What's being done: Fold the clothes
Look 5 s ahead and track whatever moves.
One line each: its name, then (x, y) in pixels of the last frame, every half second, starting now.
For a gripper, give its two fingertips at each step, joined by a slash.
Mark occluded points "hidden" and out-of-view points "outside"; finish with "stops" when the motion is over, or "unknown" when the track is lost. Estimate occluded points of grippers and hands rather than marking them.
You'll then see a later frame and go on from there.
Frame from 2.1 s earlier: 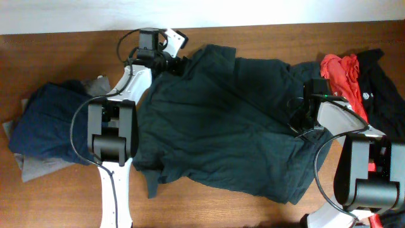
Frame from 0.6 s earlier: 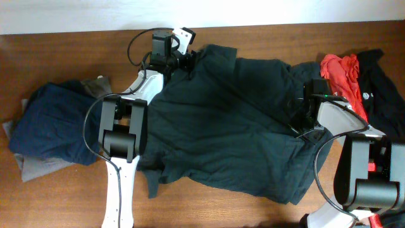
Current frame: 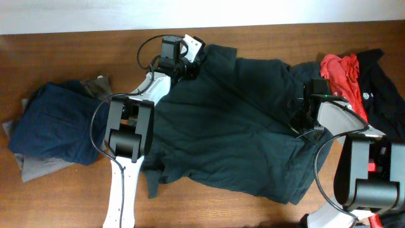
dark green t-shirt: (232, 124) (231, 124) (229, 123) (228, 122) (226, 120) (226, 118) (227, 116) (227, 115) (227, 112) (229, 109) (233, 105)
robot's left gripper: (200, 58)/(203, 60) (186, 40)/(186, 40) (166, 40)/(171, 42) (184, 47)/(190, 49) (168, 44)/(168, 44) (149, 35)/(149, 35) (120, 14)/(143, 16) (118, 37)/(142, 38) (123, 36)/(151, 40) (123, 39)/(155, 44) (122, 68)/(153, 71)
robot's right gripper: (300, 135)/(301, 137) (300, 135)/(301, 137) (300, 135)/(302, 137) (299, 135)/(302, 137) (299, 134)/(302, 136) (297, 129)/(301, 131) (291, 113)/(300, 115) (295, 101)/(295, 102) (288, 110)/(289, 110) (292, 81)/(292, 81) (297, 83)/(304, 88)

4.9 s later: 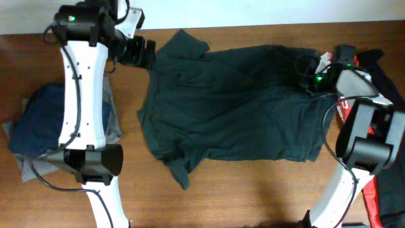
dark green t-shirt: (233, 105) (233, 105) (233, 105) (234, 105) (234, 105) (235, 106) (238, 106) (240, 106) stops
robot's left gripper: (122, 58)/(154, 62) (108, 75)/(142, 76) (114, 121)/(147, 120) (136, 156)/(163, 151) (147, 155)/(162, 151) (149, 152)/(149, 152) (138, 149)/(138, 149) (131, 141)/(140, 137) (182, 159)/(199, 159) (190, 181)/(209, 182) (188, 181)/(204, 183)
robot's right gripper: (295, 84)/(301, 88) (316, 61)/(326, 65) (311, 93)/(325, 100) (298, 135)/(312, 145) (290, 156)/(303, 167) (301, 151)/(302, 153) (318, 152)/(318, 152) (317, 147)/(328, 155) (312, 146)/(324, 155) stops

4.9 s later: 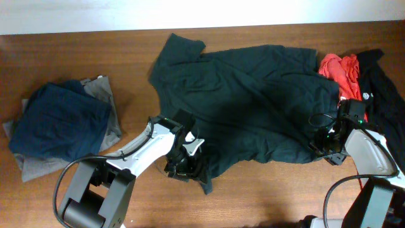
robot's left gripper: (189, 180)/(205, 182) (195, 184)/(195, 184) (180, 178)/(197, 179) (191, 177)/(208, 181) (189, 178)/(189, 178) (165, 176)/(165, 176) (153, 174)/(172, 174) (173, 179)/(187, 186) (157, 188)/(176, 193) (166, 183)/(179, 186) (181, 173)/(181, 173)
robot's right gripper: (312, 146)/(323, 155) (311, 146)/(323, 155) (311, 147)/(323, 155) (310, 147)/(323, 155) (310, 147)/(322, 156) (311, 151)/(319, 157) (303, 149)/(318, 160) stops

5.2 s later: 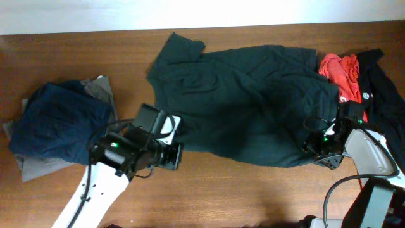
dark green t-shirt: (240, 103) (239, 106) (239, 107) (239, 106) (240, 105) (240, 103) (237, 99) (235, 94) stops
robot's left gripper: (176, 152)/(176, 152) (170, 161)/(170, 161) (170, 163)/(170, 163) (168, 168)/(168, 168) (172, 166)/(172, 166) (178, 130)/(178, 130) (166, 124)/(166, 124) (152, 113)/(152, 113) (139, 117)/(166, 119) (140, 132)/(166, 133) (148, 137)/(148, 137)
robot's right gripper: (303, 148)/(319, 160) (301, 150)/(317, 161) (303, 146)/(313, 154) (312, 164)/(312, 164) (323, 150)/(323, 150) (307, 127)/(307, 127) (307, 111)/(307, 111) (309, 102)/(313, 106) (304, 104)/(315, 114) (300, 114)/(311, 124) (298, 118)/(311, 128)

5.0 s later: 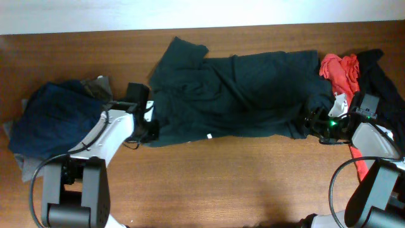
dark green t-shirt: (235, 96) (226, 98) stops
robot's left gripper: (148, 137)/(148, 137) (130, 138)/(130, 138) (130, 139)/(130, 139) (130, 139)/(130, 139) (130, 139)/(130, 139) (127, 140)/(127, 140) stops
robot's right gripper: (298, 118)/(311, 128) (290, 130)/(298, 136) (292, 132)/(302, 139) (296, 135)/(305, 147) (300, 135)/(300, 136) (323, 123)/(323, 123) (330, 119)/(336, 128) (303, 136)/(312, 148) (296, 137)/(300, 141) (292, 142)/(301, 151) (294, 139)/(302, 147)

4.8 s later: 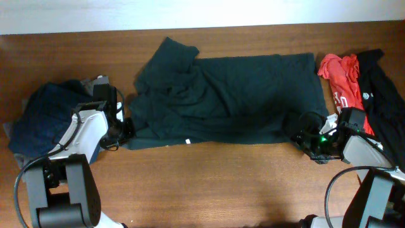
robot's left gripper: (125, 141)/(125, 141) (125, 141)/(125, 141) (125, 141)/(125, 141) (125, 141)/(125, 141) (125, 141)/(125, 141) (117, 142)/(131, 138) (148, 119)/(161, 123) (157, 131)/(168, 136) (162, 125)/(162, 125) (157, 122)/(169, 127) (159, 131)/(170, 135)
robot's right gripper: (292, 138)/(303, 149) (296, 147)/(296, 147) (329, 116)/(329, 116) (328, 108)/(328, 108) (319, 110)/(328, 120) (305, 128)/(305, 128) (303, 135)/(303, 135) stops

